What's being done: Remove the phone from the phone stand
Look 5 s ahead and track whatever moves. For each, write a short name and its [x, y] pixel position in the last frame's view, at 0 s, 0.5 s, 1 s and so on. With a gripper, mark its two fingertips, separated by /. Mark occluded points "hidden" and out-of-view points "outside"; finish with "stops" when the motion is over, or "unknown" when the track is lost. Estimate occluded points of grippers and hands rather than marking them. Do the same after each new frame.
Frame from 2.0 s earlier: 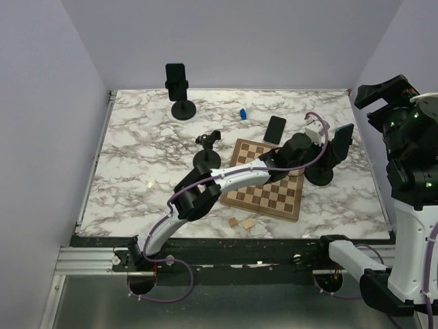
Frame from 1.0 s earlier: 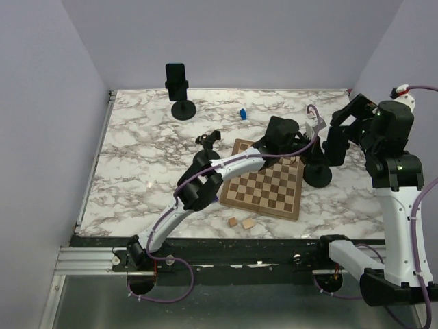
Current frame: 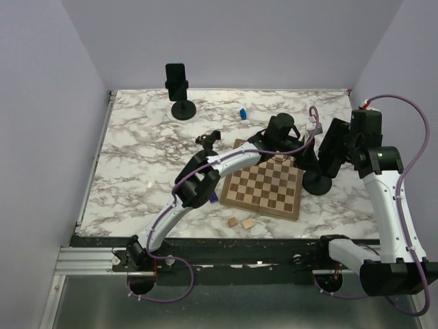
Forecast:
black phone: [333, 158] [333, 159] [333, 159] [332, 160] [332, 161] [332, 161] [331, 162] [329, 162] [327, 162] [324, 164] [320, 164]
robot's left gripper: [321, 170]/[321, 170] [322, 171]/[322, 171] [322, 171]/[322, 171] [309, 161]/[313, 171] [322, 147]/[325, 153] [325, 150]/[327, 153] [327, 153]/[329, 155] [324, 155]/[324, 157] [321, 155]/[320, 157] [318, 158]/[316, 160] [314, 156]/[312, 158]
robot's right gripper: [325, 145]/[351, 155] [326, 145]/[349, 152] [327, 144]/[348, 150] [329, 146]/[350, 152] [329, 145]/[350, 153] [329, 145]/[349, 153] [329, 146]/[350, 154] [324, 149]/[345, 154] [320, 151]/[340, 155] [316, 152]/[336, 156] [311, 150]/[327, 152]

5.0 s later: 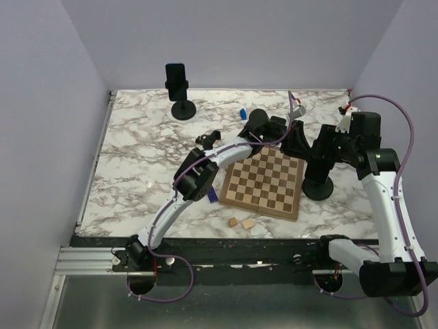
black phone: [320, 164] [332, 178] [334, 174] [336, 170] [336, 169] [336, 168] [335, 168] [335, 168] [335, 168] [334, 167] [328, 163]
black phone stand: [319, 179] [324, 195] [322, 189] [321, 184] [321, 184] [321, 184] [321, 184] [321, 184] [321, 184] [321, 184] [317, 182]
robot's left gripper: [313, 156]/[312, 158] [324, 166]/[325, 168] [325, 158]/[327, 161] [320, 152]/[328, 164] [307, 155]/[313, 166] [309, 158]/[313, 166] [322, 159]/[325, 165] [324, 159]/[327, 165] [324, 164]/[327, 168] [328, 163]/[330, 166] [320, 160]/[320, 162]
robot's right gripper: [311, 150]/[326, 152] [324, 148]/[349, 158] [335, 146]/[361, 159] [333, 148]/[359, 159] [329, 155]/[355, 164] [329, 152]/[353, 160] [330, 154]/[351, 161] [330, 154]/[352, 160] [329, 153]/[350, 160] [329, 152]/[350, 159] [321, 151]/[342, 156]

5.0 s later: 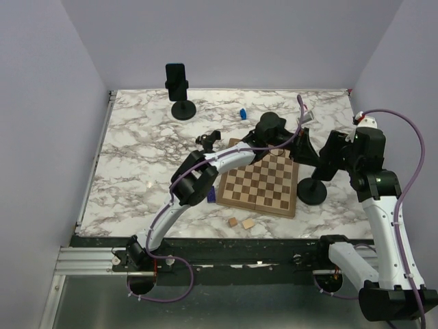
black phone: [328, 163] [324, 163] [321, 163] [324, 154] [324, 139] [315, 130] [304, 129] [299, 133] [291, 140] stops
robot's left gripper: [320, 160]/[320, 162] [315, 163]/[315, 164] [324, 166]/[324, 168] [316, 160]/[321, 168] [264, 142]/[277, 153] [184, 117]/[208, 128] [165, 123]/[190, 131] [162, 122]/[187, 129] stops
robot's right gripper: [321, 151]/[341, 155] [314, 153]/[334, 154] [310, 148]/[329, 148] [322, 135]/[342, 139] [325, 118]/[344, 127] [311, 110]/[328, 119] [302, 116]/[317, 124] [296, 121]/[311, 127] [287, 130]/[302, 136] [290, 132]/[304, 138] [290, 129]/[305, 134]

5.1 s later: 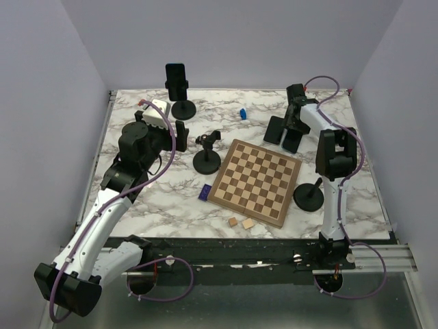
black phone with blue edge: [177, 82] [177, 82] [177, 82] [177, 82] [177, 82] [177, 82] [177, 82] [177, 89] [176, 104] [175, 119] [175, 120]
black phone stand: [181, 102] [181, 102] [181, 102] [181, 102] [181, 102] [181, 102] [182, 102] [181, 109] [178, 123] [177, 138] [177, 138]
robot's left gripper: [162, 122]/[187, 129] [163, 123]/[187, 129] [164, 123]/[188, 129] [160, 123]/[183, 126] [161, 108]/[178, 107] [159, 94]/[172, 92] [171, 90]/[176, 88] [179, 94]/[180, 94] [179, 109]/[179, 109] [180, 131]/[181, 131] [171, 146]/[182, 142]
robot's right gripper: [290, 129]/[305, 134] [288, 127]/[305, 132] [289, 113]/[309, 120] [261, 121]/[284, 126] [249, 126]/[270, 128] [243, 125]/[262, 124] [243, 124]/[262, 120] [243, 124]/[262, 120] [241, 128]/[260, 125] [218, 144]/[237, 139] [198, 128]/[218, 121]

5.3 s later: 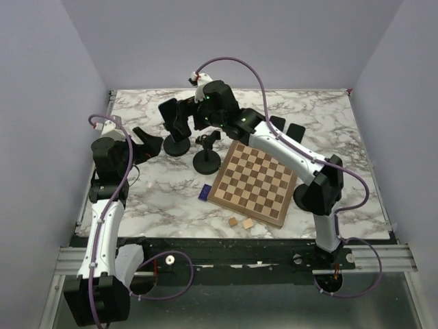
robot's left gripper: [144, 144]/[161, 138] [132, 151]/[149, 142] [136, 149]/[152, 141] [137, 147]/[152, 140] [159, 132]/[168, 130] [167, 128]/[172, 127] [172, 125]/[176, 125] [171, 123]/[173, 123] [172, 126]/[174, 126] stops
robot's right gripper: [175, 124]/[195, 115] [160, 120]/[181, 110] [161, 116]/[182, 105] [160, 116]/[177, 108] [160, 117]/[176, 108] [161, 116]/[177, 108] [162, 114]/[178, 106] [161, 114]/[176, 106] [166, 115]/[179, 106] [167, 118]/[177, 110] [167, 118]/[178, 111]

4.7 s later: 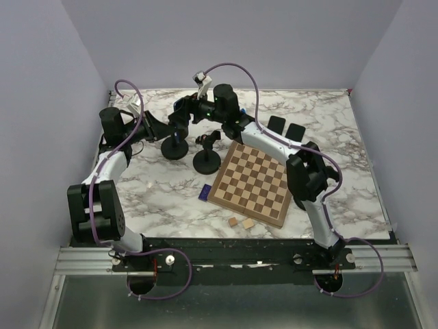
black phone with blue edge: [180, 119] [179, 122] [178, 117] [204, 99] [289, 92] [326, 129] [317, 143] [313, 147] stops
robot's left gripper: [173, 128]/[175, 128] [172, 129]/[174, 128] [168, 132]/[173, 131] [153, 128]/[166, 126] [147, 129]/[165, 127] [149, 129]/[167, 128] [150, 130]/[168, 128] [150, 130]/[168, 128] [151, 131]/[169, 129] [152, 130]/[171, 129] [152, 128]/[173, 131]
robot's right gripper: [168, 117]/[178, 110] [165, 118]/[177, 110] [162, 119]/[175, 109] [165, 92]/[183, 82] [292, 84]/[311, 90] [323, 120]/[339, 129] [313, 135]/[328, 143] [310, 138]/[325, 146] [309, 136]/[326, 144] [306, 123]/[326, 132] [302, 93]/[324, 102]

